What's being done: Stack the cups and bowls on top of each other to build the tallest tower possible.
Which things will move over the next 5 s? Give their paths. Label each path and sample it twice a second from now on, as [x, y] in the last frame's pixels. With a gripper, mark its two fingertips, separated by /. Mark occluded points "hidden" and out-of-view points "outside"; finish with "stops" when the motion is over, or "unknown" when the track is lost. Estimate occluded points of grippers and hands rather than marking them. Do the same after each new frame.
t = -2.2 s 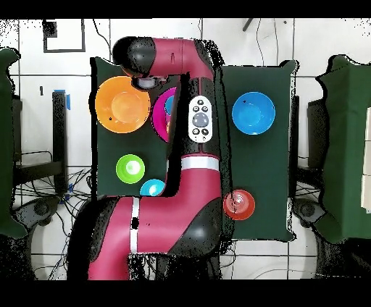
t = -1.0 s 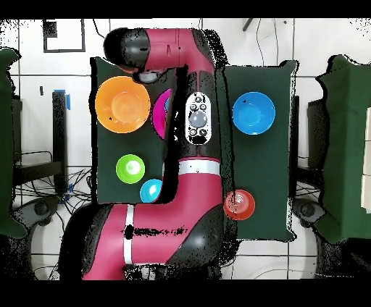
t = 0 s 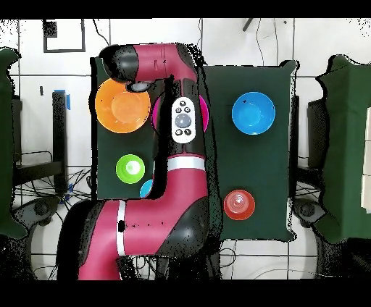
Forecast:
large orange bowl: [122, 104] [121, 108] [124, 111] [124, 112] [123, 114] [121, 116] [120, 119] stops
robot gripper: [125, 81]/[125, 69] [122, 83]/[122, 72] [117, 87]/[116, 76] [116, 87]/[115, 76] [117, 88]/[115, 77] [118, 90]/[117, 79] [120, 92]/[119, 81] [122, 93]/[121, 82] [124, 93]/[123, 82] [127, 95]/[126, 84] [129, 99]/[128, 87]

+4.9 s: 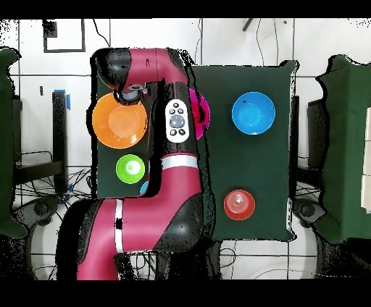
large orange bowl: [120, 120] [118, 121] [123, 123] [127, 124] [127, 124] [126, 124] [125, 126] [124, 129] stops
robot gripper: [129, 98]/[128, 86] [129, 104]/[128, 92] [124, 107]/[121, 95] [121, 107]/[118, 95] [122, 107]/[119, 95] [122, 107]/[119, 95] [122, 108]/[119, 96] [119, 109]/[117, 98] [115, 112]/[112, 101] [107, 118]/[102, 107] [104, 121]/[98, 111]

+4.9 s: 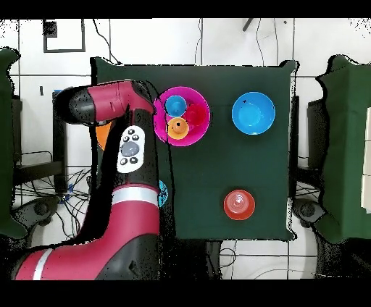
robot gripper: [103, 120]/[97, 111] [106, 122]/[99, 112] [110, 122]/[103, 113] [110, 121]/[103, 112] [109, 120]/[102, 111] [109, 118]/[102, 110] [110, 115]/[103, 107] [112, 111]/[105, 103] [120, 109]/[113, 102] [128, 110]/[121, 103] [130, 114]/[124, 105]

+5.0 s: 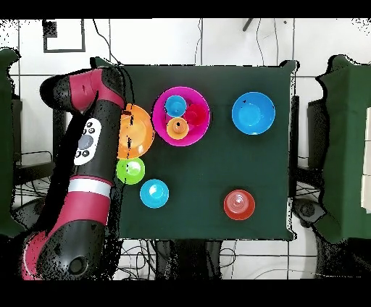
large orange bowl: [126, 131] [126, 133] [126, 133] [126, 133] [126, 133] [128, 136] [129, 135] [130, 134] [130, 136] [128, 139] [127, 142]
robot gripper: [130, 114]/[124, 105] [128, 115]/[121, 107] [124, 117]/[118, 108] [122, 118]/[116, 108] [122, 118]/[116, 109] [122, 118]/[117, 112] [123, 118]/[118, 113] [123, 117]/[119, 114] [122, 119]/[119, 116] [119, 123]/[116, 120] [116, 126]/[113, 123]

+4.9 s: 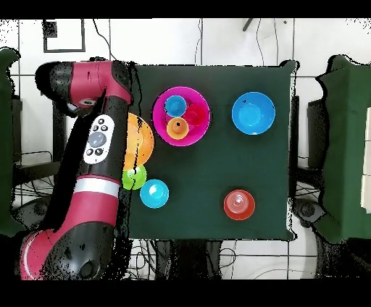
large orange bowl: [125, 142] [131, 141] [150, 137] [165, 123] [180, 105] [189, 82] [184, 59] [186, 60] [188, 63] [198, 68] [197, 81]
robot gripper: [114, 126]/[111, 123] [120, 125]/[117, 122] [136, 121]/[133, 118] [150, 106]/[147, 103] [163, 89]/[160, 86] [168, 67]/[165, 65] [162, 46]/[159, 44] [162, 48]/[159, 46] [164, 52]/[160, 49] [173, 57]/[170, 55] [174, 70]/[171, 67]

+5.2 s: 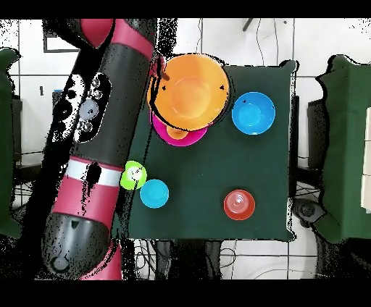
large orange bowl: [190, 93] [179, 104] [187, 100] [195, 98] [194, 90] [190, 93] [187, 92] [182, 96] [185, 97] [189, 96] [190, 99]
robot gripper: [169, 79]/[165, 77] [159, 91]/[155, 89] [164, 87]/[161, 85] [171, 85]/[168, 83] [170, 79]/[166, 78] [166, 82]/[163, 81] [164, 81]/[160, 80] [159, 85]/[155, 83] [161, 86]/[157, 84] [165, 84]/[162, 82] [168, 86]/[164, 83]

